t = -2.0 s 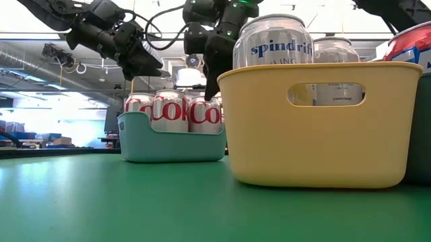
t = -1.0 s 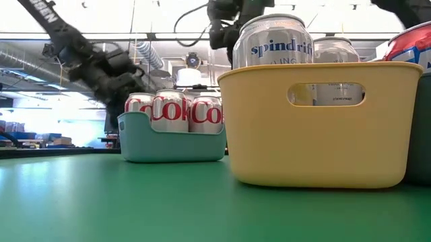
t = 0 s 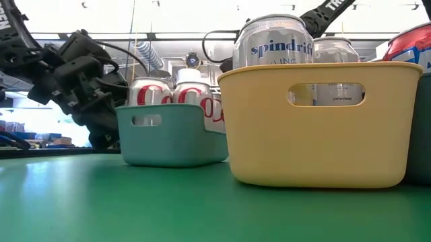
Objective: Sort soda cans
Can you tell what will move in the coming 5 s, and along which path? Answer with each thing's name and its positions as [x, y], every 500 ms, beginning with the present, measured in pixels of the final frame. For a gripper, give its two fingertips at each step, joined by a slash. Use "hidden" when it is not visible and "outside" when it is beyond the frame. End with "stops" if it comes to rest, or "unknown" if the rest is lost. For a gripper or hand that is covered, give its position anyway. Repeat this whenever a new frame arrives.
green plastic basket with Diet Coke cans: [173, 134] [139, 131] [128, 130] [123, 129] [110, 129] [97, 129] [91, 128] [88, 128] stops
yellow plastic basket with Spindrift cans: [319, 124] [319, 124] [319, 124] [319, 124] [319, 124] [319, 124] [319, 124] [319, 124] [319, 124] [310, 124] [282, 123]
dark teal plastic basket with Fanta cans: [423, 130] [423, 130] [423, 130] [423, 130] [423, 130] [423, 130] [423, 130] [423, 130] [423, 130] [418, 129] [404, 129]
robot's left gripper: [130, 133]/[130, 133] [99, 116]/[99, 116] [109, 74]/[109, 74] [138, 80]/[138, 80] [136, 77]/[136, 77] [141, 76]/[141, 76] [144, 46]/[144, 46] [119, 65]/[119, 65] [122, 59]/[122, 59] [123, 58]/[123, 58] [130, 42]/[130, 42]
robot's right gripper: [220, 123]/[220, 123] [196, 130]/[196, 130] [178, 94]/[178, 94] [225, 98]/[225, 98] [209, 126]/[209, 126] [185, 104]/[185, 104] [291, 49]/[291, 49] [417, 56]/[417, 56] outside outside [424, 150]/[424, 150]

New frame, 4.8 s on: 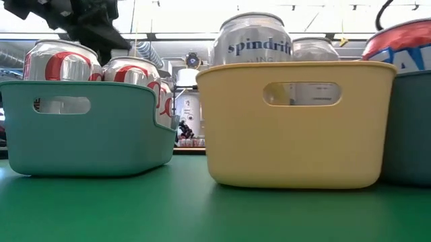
yellow plastic basket with Spindrift cans: [296, 124] [262, 122] [257, 122] [256, 122] [251, 122] [233, 126] [228, 129] stops
dark teal plastic basket with Fanta cans: [411, 129] [395, 129] [391, 129] [390, 129] [385, 129] [368, 131] [357, 132] stops
robot's left gripper: [129, 49]/[129, 49] [132, 30]/[132, 30] outside outside [201, 85]/[201, 85] [197, 101]/[197, 101] [184, 101]/[184, 101] outside outside outside [183, 10]/[183, 10]
robot's right gripper: outside [393, 147]/[393, 147] [386, 146]/[386, 146] [382, 146]/[382, 146] [380, 145]/[380, 145] [368, 143]/[368, 143] [372, 149]/[372, 149] [397, 141]/[397, 141] [382, 70]/[382, 70] [363, 53]/[363, 53] [355, 44]/[355, 44]

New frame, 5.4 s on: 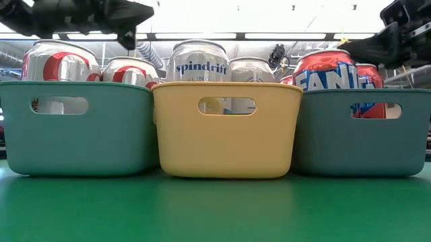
robot's left gripper: [155, 10]/[155, 10] [138, 38]/[138, 38] [119, 63]/[119, 62] [120, 65]/[120, 65] [119, 64]/[119, 64] [118, 75]/[118, 75] [119, 77]/[119, 76] [121, 80]/[121, 80] stops
robot's right gripper: [339, 51]/[339, 51] [338, 75]/[338, 75] [331, 70]/[331, 70] [327, 98]/[327, 98] [329, 93]/[329, 93] [326, 101]/[326, 101] [328, 96]/[328, 96] [337, 63]/[337, 63] [334, 72]/[334, 72] stops

